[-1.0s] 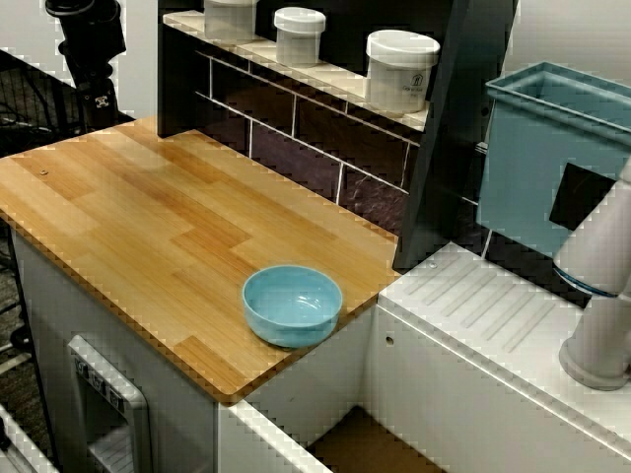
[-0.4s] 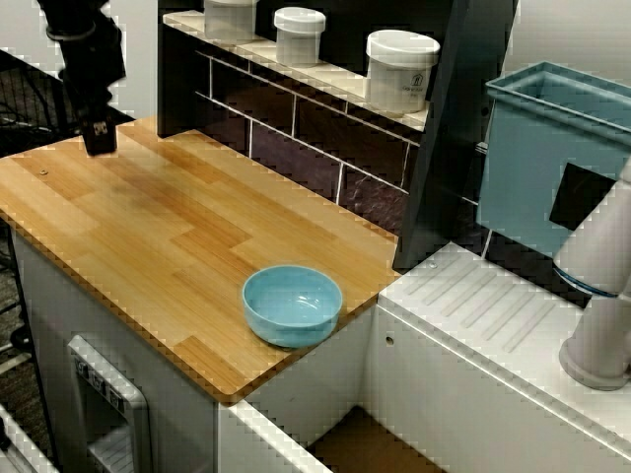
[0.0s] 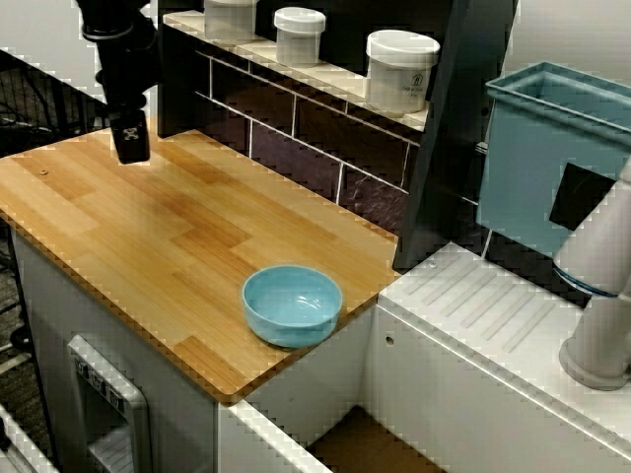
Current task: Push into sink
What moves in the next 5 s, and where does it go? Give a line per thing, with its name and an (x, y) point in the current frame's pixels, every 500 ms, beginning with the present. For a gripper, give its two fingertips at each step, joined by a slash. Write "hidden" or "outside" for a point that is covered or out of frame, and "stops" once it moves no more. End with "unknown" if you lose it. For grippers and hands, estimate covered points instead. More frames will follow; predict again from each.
light blue bowl: (292, 305) (292, 305) (292, 305) (292, 305) (292, 305) (292, 305) (292, 305) (312, 308) (342, 351) (377, 446) (393, 467)
black robot gripper: (134, 161)/(120, 128) (160, 191)/(140, 157) (158, 215)/(158, 174) (159, 240)/(181, 199) (172, 270)/(202, 230) (190, 291)/(222, 250) (220, 299)/(250, 257) (244, 310)/(274, 269) (261, 332)/(294, 289) (271, 350)/(304, 304) (270, 327)/(298, 279)

